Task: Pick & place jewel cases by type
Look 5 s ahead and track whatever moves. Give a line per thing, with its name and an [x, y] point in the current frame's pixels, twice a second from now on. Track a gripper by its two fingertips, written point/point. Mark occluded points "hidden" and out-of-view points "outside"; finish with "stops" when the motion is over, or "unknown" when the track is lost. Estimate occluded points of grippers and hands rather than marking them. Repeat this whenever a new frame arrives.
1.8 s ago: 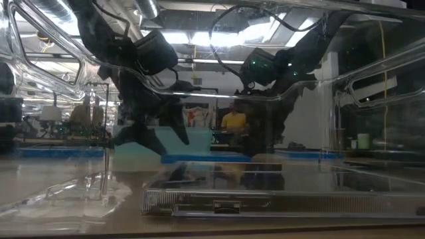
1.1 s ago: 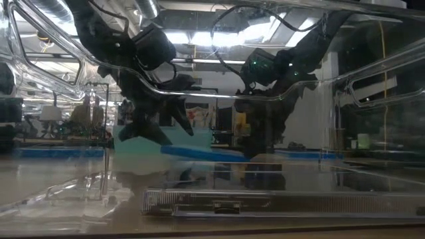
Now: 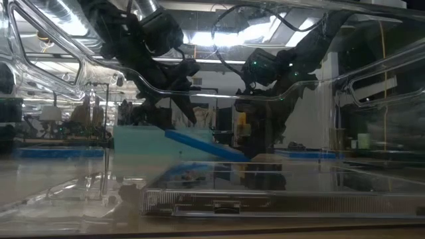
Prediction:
blue translucent disc case: [207, 146] [207, 146] [182, 149] [158, 153] [133, 156] [133, 156] [133, 156] [133, 156] [133, 156] [153, 157] [178, 158]
robot's left gripper: [182, 133]/[198, 119] [182, 133]/[197, 120] [223, 95]/[235, 78] [218, 102]/[230, 85] [200, 116]/[201, 115] [201, 114]/[201, 114] [203, 52]/[206, 45] [117, 109]/[126, 105] [115, 144]/[116, 144] [160, 156]/[160, 156] [205, 117]/[206, 117]
robot's right gripper: [247, 165]/[247, 165] [247, 165]/[247, 165] [250, 166]/[250, 167] [250, 167]/[251, 167] [249, 167]/[249, 167] [249, 166]/[249, 166] [248, 165]/[248, 166] [248, 166]/[248, 166] [248, 166]/[248, 166] [248, 123]/[248, 123] [254, 110]/[254, 110]

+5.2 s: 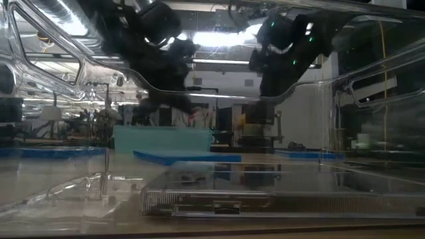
blue translucent disc case: [187, 158] [187, 158] [187, 158] [187, 158] [195, 159] [197, 156] [193, 145] [197, 126] [189, 79] [175, 15] hidden
robot's left gripper: [192, 113]/[192, 113] [148, 131]/[150, 130] [121, 146]/[139, 140] [127, 161]/[146, 152] [137, 164]/[154, 155] [159, 164]/[174, 154] [183, 152]/[193, 140] [201, 121]/[201, 121] [192, 74]/[192, 74] [179, 2]/[179, 1] outside
robot's right gripper: [252, 116]/[252, 116] [246, 153]/[246, 153] [238, 150]/[238, 150] [234, 148]/[234, 148] [234, 158]/[234, 158] [236, 164]/[236, 164] [236, 164]/[236, 164] [236, 160]/[236, 160] [244, 113]/[244, 113] [247, 63]/[247, 63] [247, 52]/[247, 52]

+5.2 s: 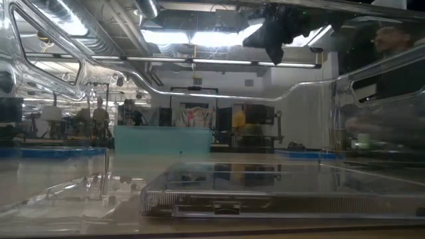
robot's right gripper: [243, 41]/[243, 41] outside outside outside outside outside outside outside outside outside outside

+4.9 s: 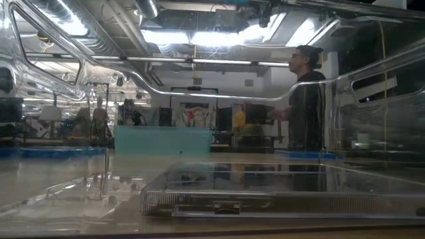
blue translucent disc case: [236, 1] [236, 1] [233, 5] [228, 11] [218, 22] [218, 30] [224, 36] [225, 37] [225, 37] [226, 37] [202, 43]
robot's left gripper: outside outside outside outside outside outside [195, 11]/outside [204, 26]/[208, 8] [205, 20]/[206, 16] [205, 19]/[206, 17] [193, 26]/[193, 24]
robot's right gripper: outside outside outside [229, 5]/[229, 8] [223, 21]/[222, 24] [231, 21]/[230, 24] [234, 19]/[233, 22] [235, 18]/[233, 22] [234, 17]/[232, 23] [237, 14]/[235, 22] [258, 16]/[257, 21]

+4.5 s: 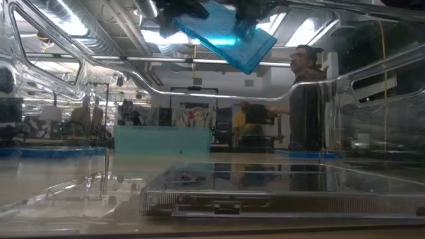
blue translucent disc case: [226, 37] [202, 43] [179, 50] [160, 69] [158, 101] [171, 119] [177, 126] [174, 130] [172, 140] [170, 151] [170, 151]
robot's left gripper: [205, 19]/[206, 17] [193, 26]/[193, 24] [169, 29]/[169, 28] [149, 53]/[150, 52] [152, 82]/[153, 81] [168, 104]/[169, 103] [167, 112]/[171, 109] [153, 118]/[163, 112] [152, 101]/[161, 95] [107, 90]/[111, 89] [67, 131]/[67, 131]
robot's right gripper: [237, 14]/[235, 22] [258, 16]/[257, 21] [272, 3]/[271, 9] [291, 17]/[290, 21] [296, 12]/[295, 16] [297, 14]/[295, 18] [297, 14]/[295, 18] [297, 14]/[295, 18] [297, 15]/[295, 18] [296, 15]/[295, 19] [287, 31]/[286, 35]

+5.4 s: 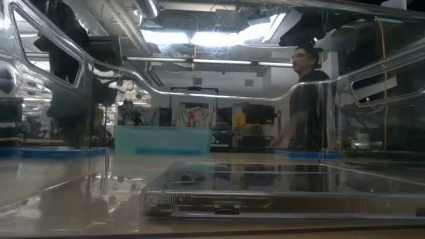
blue translucent disc case: [63, 153] [88, 155] [151, 157] [157, 157] [157, 157] [157, 157] [157, 157] [162, 157] [174, 157] [183, 157] [180, 158]
robot's left gripper: [78, 148]/[78, 148] [121, 154]/[121, 154] [181, 155]/[181, 155] [194, 98]/[194, 98] [131, 98]/[132, 98] [125, 124]/[128, 121] [119, 139]/[132, 126] [127, 155]/[142, 141] [155, 153]/[168, 136] [159, 151]/[172, 134] [146, 163]/[160, 149]
robot's right gripper: [280, 39]/[279, 43] [274, 46]/[273, 50] [275, 53]/[274, 57] [278, 59]/[278, 63] [253, 102]/[253, 104] [238, 134]/[238, 134] [230, 149]/[230, 149] [229, 158]/[229, 158] stops

